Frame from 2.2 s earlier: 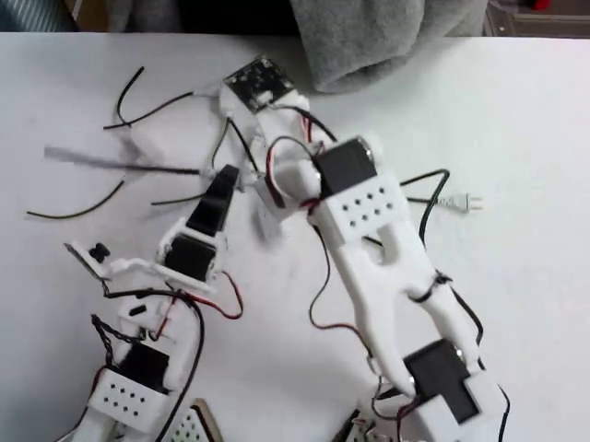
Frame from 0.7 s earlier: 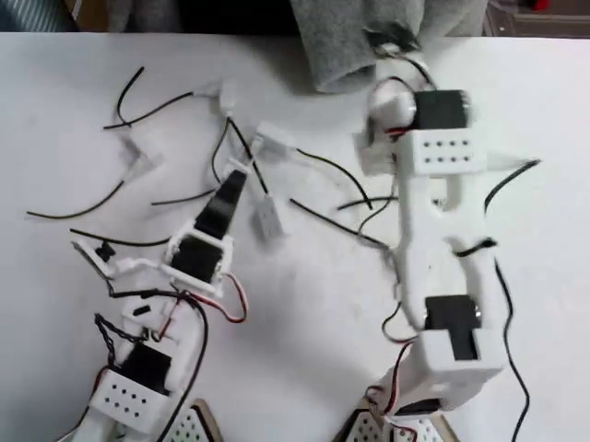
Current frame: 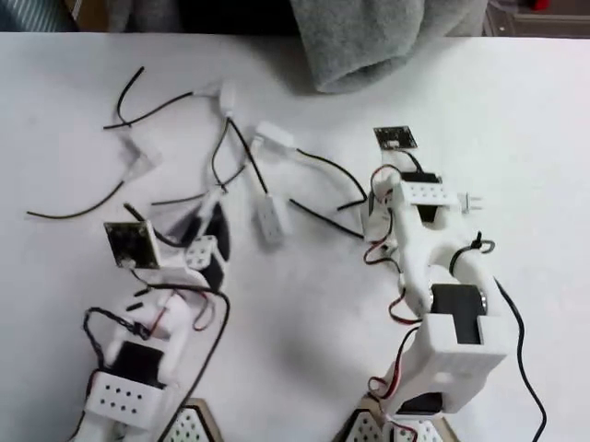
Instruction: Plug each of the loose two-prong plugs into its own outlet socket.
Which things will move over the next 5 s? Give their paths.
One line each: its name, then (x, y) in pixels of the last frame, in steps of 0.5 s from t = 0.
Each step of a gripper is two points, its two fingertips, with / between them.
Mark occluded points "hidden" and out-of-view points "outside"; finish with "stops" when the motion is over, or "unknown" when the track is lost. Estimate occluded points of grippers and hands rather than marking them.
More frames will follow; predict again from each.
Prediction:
white two-prong plug with black cord: (211, 200) (207, 199) (228, 192) hidden hidden hidden hidden hidden hidden hidden hidden
white outlet socket with black cord: (270, 217) (270, 217) (270, 217) (270, 217) (270, 217) hidden hidden (263, 203) (280, 211) (282, 213) (277, 206)
left gripper: (219, 202)/(205, 202) (217, 202)/(202, 200) (235, 192)/(222, 188) (235, 204)/(223, 197) (235, 216)/(225, 207) (223, 222)/(212, 212) (208, 226)/(196, 217) (202, 227)/(190, 218) (202, 227)/(190, 218) (202, 227)/(190, 218) (204, 222)/(192, 214)
right gripper: (378, 237)/(399, 232) (378, 237)/(399, 232) (378, 237)/(399, 232) (378, 237)/(399, 232) (377, 237)/(398, 232) (330, 226)/(353, 218) (271, 213)/(296, 201) (255, 209)/(275, 199) (272, 208)/(291, 207) (273, 197)/(296, 210) (299, 185)/(327, 203)

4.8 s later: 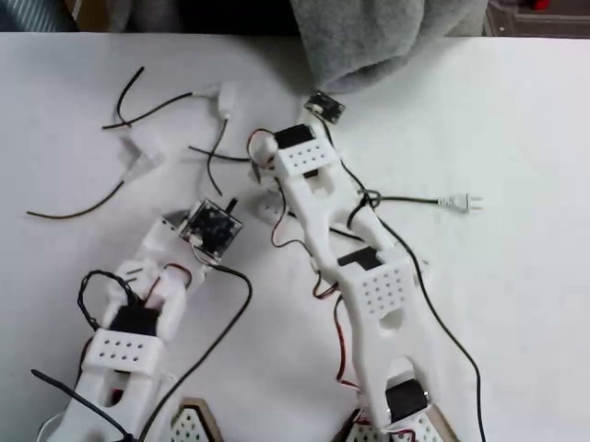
white outlet socket with black cord: (274, 206) (281, 206) (288, 205) stops
left gripper: (202, 227)/(190, 218) (208, 213)/(195, 206) (214, 194)/(199, 190) (226, 163)/(211, 163) (255, 171)/(242, 175) (267, 180)/(257, 188) (275, 187)/(268, 197) (278, 190)/(271, 201) (279, 188)/(272, 199) (281, 189)/(273, 199) (283, 191)/(274, 199)
right gripper: (265, 190)/(293, 208) (350, 177)/(378, 196) (419, 174)/(446, 192) (422, 199)/(449, 216) stops

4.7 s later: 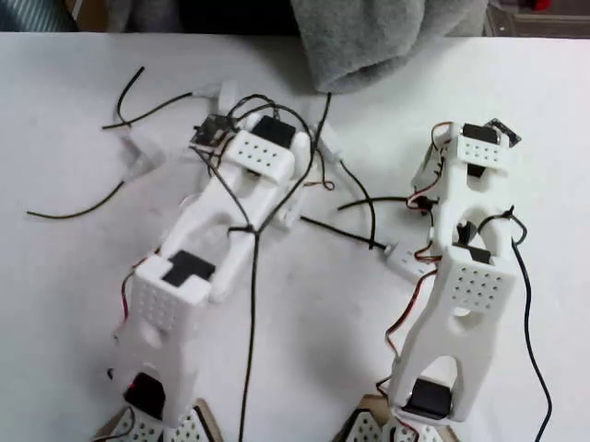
white outlet socket with black cord: (409, 262) (409, 262) (409, 262) (409, 262) (409, 262) (409, 262) (409, 262) (405, 258) (399, 254) (385, 234) (366, 217)
left gripper: (282, 191)/(274, 201) (284, 191)/(273, 197) (286, 192)/(273, 193) (289, 196)/(276, 187) (296, 203)/(275, 185) (288, 207)/(283, 184) (275, 199)/(275, 181) (277, 196)/(277, 181) (282, 196)/(282, 181) (268, 178)/(267, 164) (248, 167)/(246, 152)

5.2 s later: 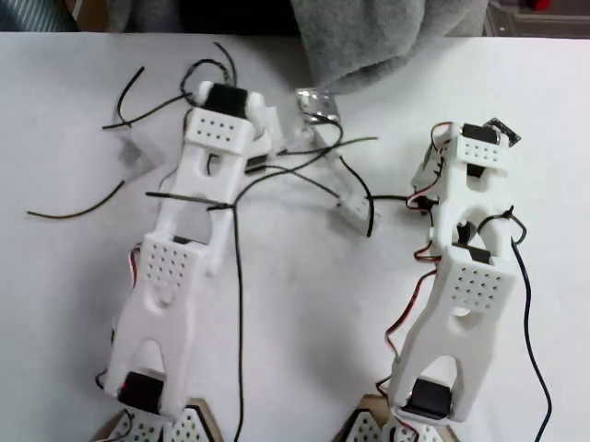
white outlet socket with black cord: (359, 214) (366, 222) (367, 218) (364, 218) (361, 217) (357, 216) (354, 213) (350, 209) (347, 204) (347, 192) (348, 190)
left gripper: (242, 167)/(240, 152) (251, 183)/(247, 168) (253, 176)/(248, 161) (251, 176)/(247, 161) (248, 176)/(243, 161) (243, 176)/(238, 161) (239, 173)/(233, 159) (236, 169)/(228, 156) (232, 165)/(223, 153) (231, 163)/(222, 151) (227, 161)/(218, 149)
right gripper: (422, 199)/(449, 216) (421, 200)/(449, 215) (397, 205)/(424, 201) (382, 211)/(399, 188) (381, 212)/(390, 182) (379, 209)/(385, 180) (372, 208)/(374, 179) (361, 208)/(361, 179) (350, 208)/(348, 179) (348, 203)/(348, 181) (348, 200)/(348, 180)

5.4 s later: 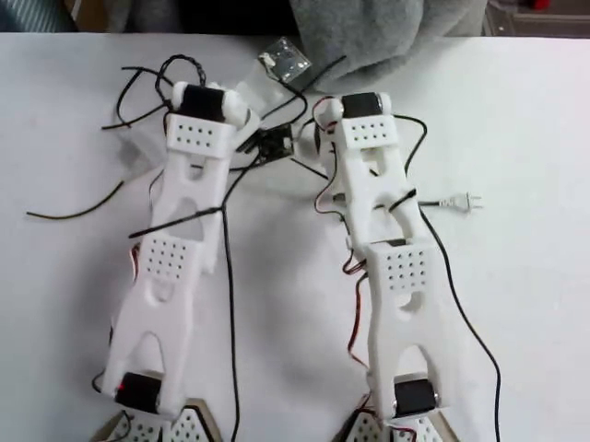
white outlet socket with black cord: (350, 192) (395, 184) (452, 203) (452, 203) (452, 203) (452, 203) (452, 203) (452, 203) (452, 203) (445, 200) (367, 189)
left gripper: (223, 159)/(214, 147) (221, 154)/(212, 142) (218, 150)/(208, 139) (210, 146)/(196, 134) (208, 138)/(186, 121) (178, 100)/(149, 85) (131, 102)/(100, 86) (152, 157)/(123, 145) (173, 212)/(145, 205) (186, 244)/(159, 241) (185, 244)/(158, 241)
right gripper: (347, 199)/(347, 180) (393, 191)/(394, 172) (446, 201)/(448, 179) (470, 166)/(483, 151) (497, 155)/(513, 146) (500, 157)/(517, 152) (499, 163)/(517, 164) (476, 174)/(495, 180) (453, 186)/(474, 197) (433, 189)/(456, 203) (360, 180)/(381, 189)

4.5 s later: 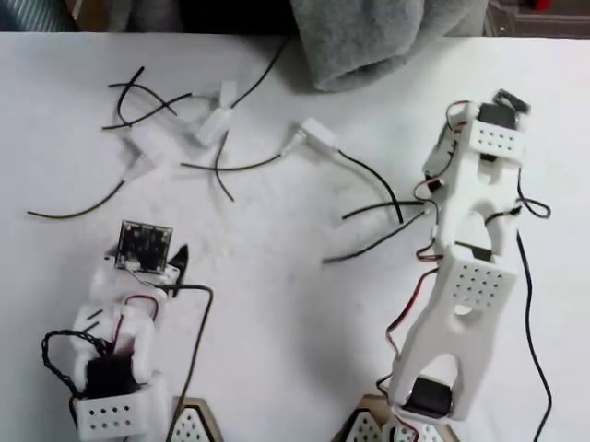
white outlet socket with black cord: (445, 200) (367, 189) (301, 233) (285, 234) (272, 228) stops
white two-prong plug with black cord: hidden (460, 202) (460, 202) (460, 202) (460, 202) (460, 202) hidden hidden hidden hidden (312, 177)
left gripper: (186, 244)/(159, 241) (185, 244)/(158, 241) (187, 244)/(159, 241) (187, 244)/(159, 241) (188, 245)/(160, 242) (190, 247)/(163, 243) (192, 248)/(165, 243) (192, 248)/(165, 243) (192, 248)/(165, 243) (166, 250)/(138, 248) (133, 252)/(105, 253)
right gripper: (433, 189)/(456, 203) (360, 180)/(381, 189) (290, 227)/(313, 232) (261, 227)/(296, 224) (248, 188)/(302, 186) (350, 173)/(396, 172) (448, 200)/(477, 193) (456, 215)/(463, 191) (457, 213)/(459, 197) (392, 200)/(392, 186) (311, 184)/(309, 170)

